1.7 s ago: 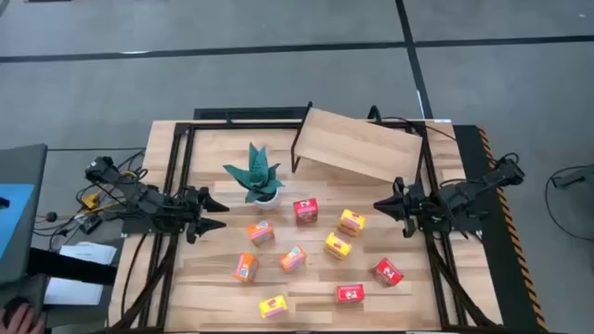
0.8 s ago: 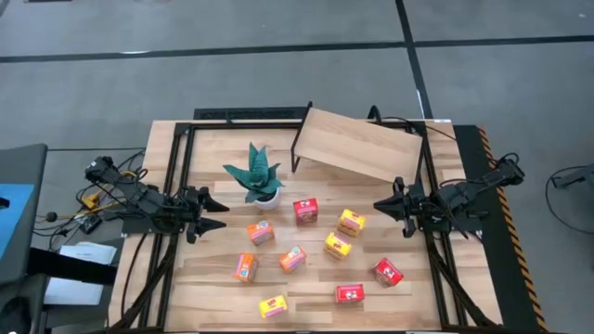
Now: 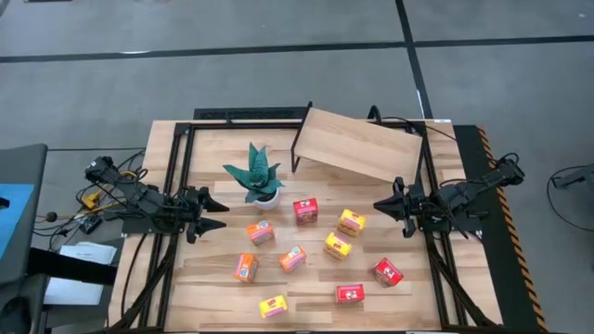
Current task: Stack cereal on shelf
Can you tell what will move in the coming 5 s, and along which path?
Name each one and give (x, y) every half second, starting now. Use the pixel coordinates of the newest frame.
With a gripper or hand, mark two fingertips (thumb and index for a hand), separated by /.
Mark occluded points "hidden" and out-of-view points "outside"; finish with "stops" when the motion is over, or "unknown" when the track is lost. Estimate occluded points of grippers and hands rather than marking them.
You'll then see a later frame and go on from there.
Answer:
robot's left gripper: (228, 210)/(225, 224) (228, 201)/(227, 208) (226, 192)/(226, 196) (223, 185)/(224, 187) (222, 183)/(222, 183) (222, 182)/(219, 181) (201, 160)/(190, 164) (198, 150)/(190, 158) (204, 155)/(198, 165) (206, 158)/(201, 167) (208, 159)/(203, 167)
robot's right gripper: (375, 207)/(374, 204) (374, 205)/(374, 202) (375, 204)/(374, 201) (375, 204)/(374, 201) (379, 196)/(378, 193) (406, 173)/(403, 168) (407, 174)/(403, 153) (376, 203)/(380, 182) (361, 217)/(368, 200) (350, 226)/(356, 208) (350, 229)/(356, 212)

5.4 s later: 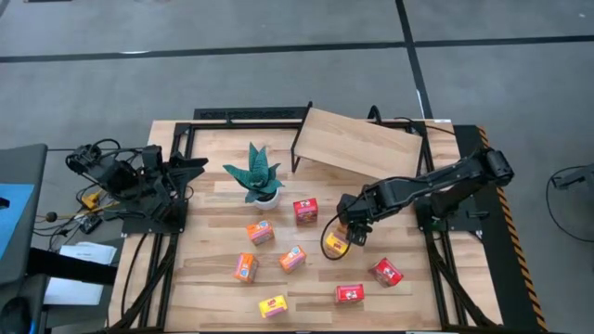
yellow cereal box: (351, 223) (351, 224) (344, 181) (338, 138) (333, 120) (330, 113) stops
hand on the right: outside outside outside outside (368, 328)/(381, 317) (367, 327)/(381, 316) (366, 325)/(379, 314) (364, 322)/(378, 311) (362, 319)/(376, 307) (364, 315)/(380, 301) outside
robot's right gripper: (350, 228)/(356, 213) (353, 225)/(354, 217) (347, 189)/(349, 180) (342, 135)/(345, 126) (332, 111)/(334, 103) (334, 112)/(337, 103) (333, 112)/(335, 102) (332, 115)/(334, 104) (330, 118)/(333, 104) (328, 114)/(333, 93) (346, 130)/(353, 108)

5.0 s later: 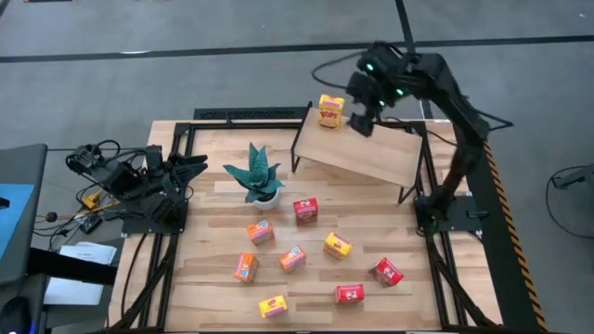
robot's left gripper: (207, 156)/(206, 163) (208, 158)/(208, 166) (209, 159)/(208, 168) (211, 164)/(210, 174) stops
robot's right gripper: (346, 130)/(353, 108) (355, 211)/(362, 185) (338, 247)/(346, 222) (332, 250)/(340, 227) (332, 249)/(341, 227) (333, 251)/(341, 230) (334, 248)/(340, 233) (336, 242)/(342, 227) (335, 243)/(341, 228) (336, 242)/(340, 231) (335, 236)/(338, 228)

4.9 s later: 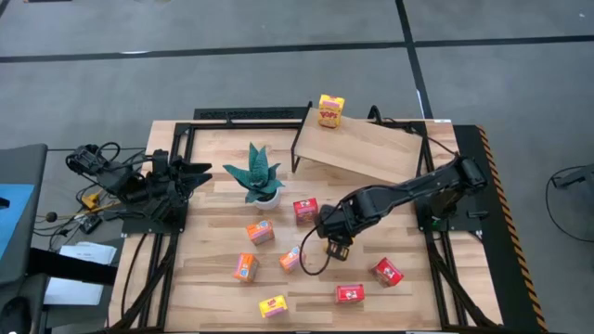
yellow cereal box: (339, 245) (329, 204) (324, 154) (326, 137) (330, 131) stops
red cereal box: (305, 212) (303, 209) (295, 197) (293, 191) stops
robot's right gripper: (336, 238)/(339, 231) (328, 198)/(330, 189) (328, 148)/(330, 139) (330, 132)/(331, 123) (332, 129)/(333, 120) (326, 131)/(328, 117) (323, 123)/(326, 106) (329, 132)/(329, 126) (325, 149)/(325, 149) (318, 143)/(318, 142) (317, 134)/(317, 134)

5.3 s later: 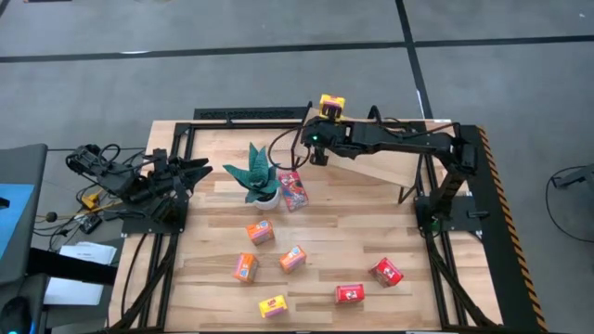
robot's right gripper: (313, 130)/(313, 129) (344, 134)/(345, 134) (348, 133)/(348, 133) (338, 130)/(338, 130) (344, 125)/(345, 124) (329, 139)/(330, 138) (329, 134)/(330, 133) (329, 138)/(330, 137) (308, 186)/(308, 186) (300, 202)/(301, 202) (302, 202)/(302, 202)

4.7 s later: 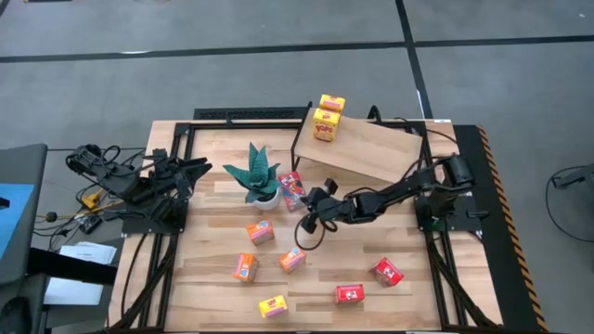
red cereal box: (293, 191) (293, 191) (293, 191) (293, 192) (295, 198) (302, 205) (313, 205) (321, 206) stops
robot's right gripper: (300, 199)/(300, 199) (303, 205)/(303, 205) (300, 196)/(300, 196) (302, 197)/(302, 197) (302, 210)/(302, 210) (311, 214)/(311, 214) (323, 214)/(324, 214) (334, 208)/(334, 208) stops

